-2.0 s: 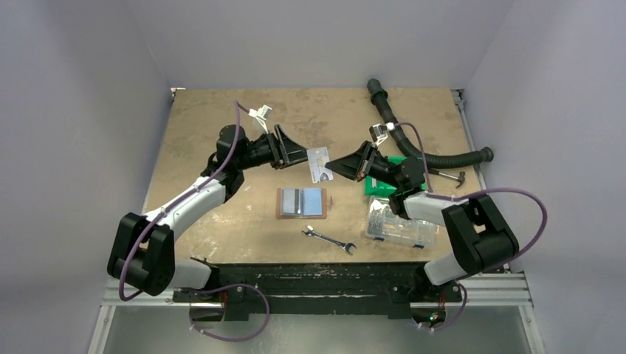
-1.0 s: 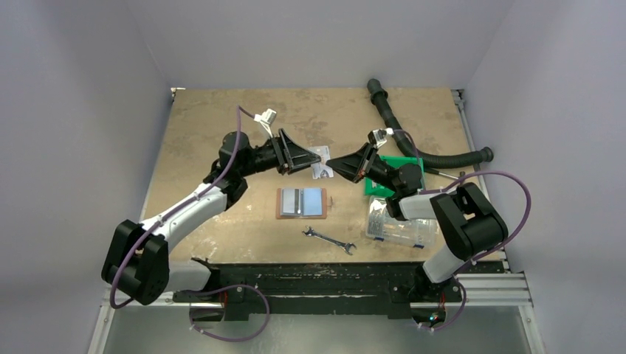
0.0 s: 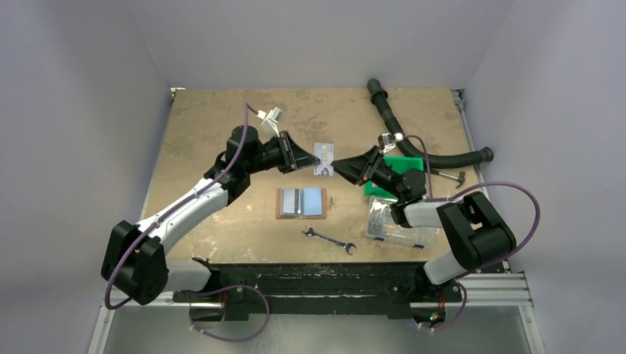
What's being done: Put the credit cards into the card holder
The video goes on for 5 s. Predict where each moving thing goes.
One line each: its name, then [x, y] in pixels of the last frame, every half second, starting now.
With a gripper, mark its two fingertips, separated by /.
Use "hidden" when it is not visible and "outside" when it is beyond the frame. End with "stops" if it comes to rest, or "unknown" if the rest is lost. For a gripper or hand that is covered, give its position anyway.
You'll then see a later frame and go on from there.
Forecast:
silver credit card: [324, 159] [290, 194] [292, 201] [294, 202] [296, 202] [299, 202] [303, 204] [306, 205] stops
robot's left gripper: [318, 159]/[318, 159] [284, 191]/[284, 191] [291, 202]/[291, 202] [292, 204]/[293, 204] [296, 200]/[296, 200] [298, 199]/[298, 199] [302, 201]/[307, 199] [291, 197]/[306, 194] [299, 198]/[313, 197] [305, 200]/[318, 198] [304, 202]/[318, 200]
robot's right gripper: [332, 162]/[331, 164] [316, 184]/[318, 184] [318, 201]/[318, 201] [321, 201]/[321, 201] [320, 200]/[320, 200] [319, 200]/[319, 200] [319, 199]/[319, 199] [319, 199]/[319, 199] [319, 199]/[319, 199] [320, 199]/[320, 199] [321, 197]/[325, 196]

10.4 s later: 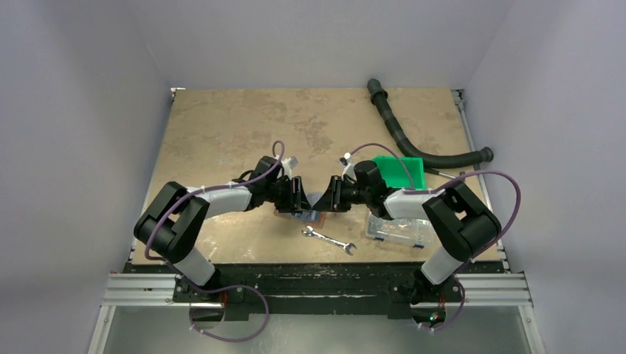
brown card holder with blue sleeves: [300, 208] [298, 208] [296, 207] [296, 207] [296, 207] [296, 207] [296, 207] [293, 206] [289, 206] stops
robot's left gripper: [303, 210]/[312, 209] [297, 212]/[310, 210] [277, 195]/[291, 193] [280, 198]/[294, 195] [284, 199]/[296, 197] [285, 198]/[297, 196] [288, 199]/[298, 197] [288, 200]/[299, 197] [285, 200]/[295, 197] [283, 191]/[296, 188] [284, 186]/[301, 182]
robot's right gripper: [313, 207]/[317, 208] [311, 206]/[313, 206] [308, 203]/[310, 203] [300, 200]/[303, 201] [299, 203]/[302, 204] [294, 203]/[301, 204] [294, 204]/[301, 206] [298, 205]/[300, 205] [297, 206]/[297, 206] stops

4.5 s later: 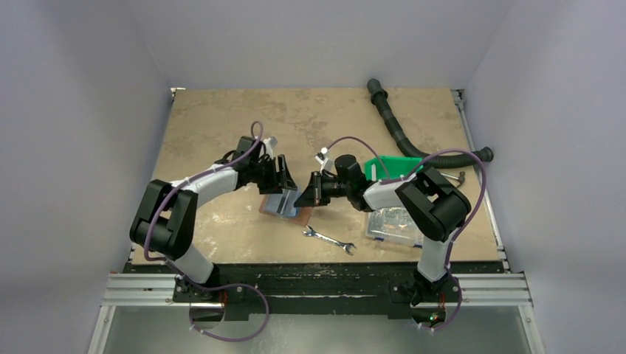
robot's left gripper: [282, 190]/[296, 187] [284, 186]/[301, 182] [289, 188]/[295, 186] [291, 190]/[292, 190] [290, 190]/[291, 190] [289, 191]/[290, 191] [280, 191]/[291, 188] [251, 190]/[273, 186] [252, 199]/[267, 195] [257, 209]/[264, 206] [258, 208]/[270, 203]
robot's right gripper: [295, 204]/[295, 204] [295, 204]/[295, 204] [295, 205]/[295, 205] [294, 205]/[297, 205] [292, 206]/[298, 205] [283, 210]/[290, 208] [274, 213]/[282, 211] [268, 214]/[277, 212] [266, 216]/[274, 214] [272, 219]/[278, 217] [274, 217]/[281, 216]

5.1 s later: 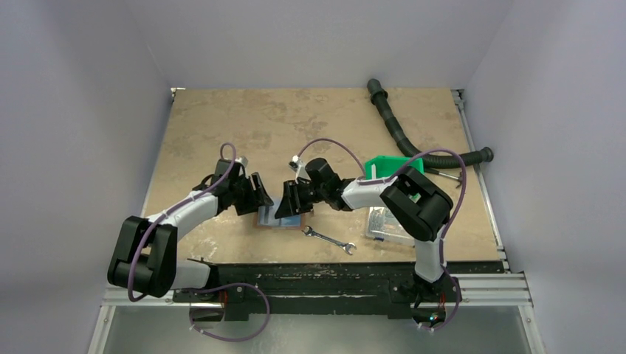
silver credit card: [374, 176] [374, 176] [374, 176] [374, 176] [374, 176] [374, 176] [371, 175] [369, 175] [368, 174] [370, 172] [372, 163]
green plastic bin: [394, 177] [394, 177] [394, 177] [394, 177] [394, 177] [394, 178] [392, 178] [389, 178] [385, 177] stops
robot's left gripper: [258, 208]/[272, 202] [261, 208]/[267, 206] [260, 208]/[271, 203] [257, 209]/[275, 200] [255, 180]/[276, 174] [264, 180]/[281, 178] [264, 180]/[281, 178] [264, 180]/[281, 178] [264, 181]/[282, 178] [264, 181]/[282, 178] [252, 198]/[271, 193]
robot's right gripper: [276, 216]/[284, 214] [275, 215]/[284, 214] [270, 216]/[279, 215] [276, 213]/[285, 211] [349, 159]/[366, 160] [363, 172]/[380, 176] [363, 174]/[374, 178] [365, 174]/[371, 176] [367, 173]/[370, 174] [373, 172]/[373, 172] [378, 158]/[378, 158]

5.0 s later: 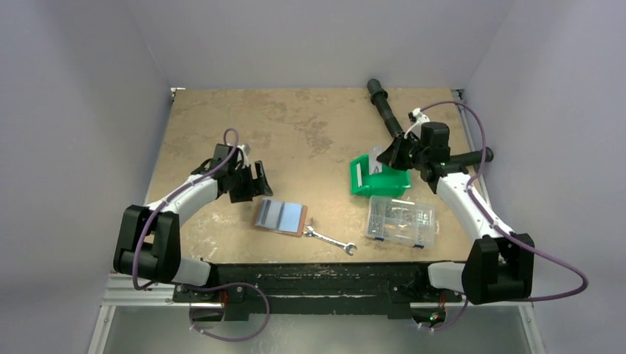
silver credit card: [376, 160] [303, 205] [297, 215] [296, 220] [297, 221] [297, 221] [294, 218] [290, 215] stops
robot's left gripper: [252, 198]/[272, 192] [258, 208]/[269, 202] [260, 210]/[267, 206] stops
robot's right gripper: [378, 158]/[379, 158] [305, 205]/[305, 205] [297, 216]/[297, 216] [299, 215]/[300, 215] [301, 216]/[301, 216] [301, 216]/[302, 216] [296, 212]/[296, 212] [295, 206]/[295, 207] [293, 208]/[293, 208] [294, 211]/[296, 212] [295, 213]/[298, 214]

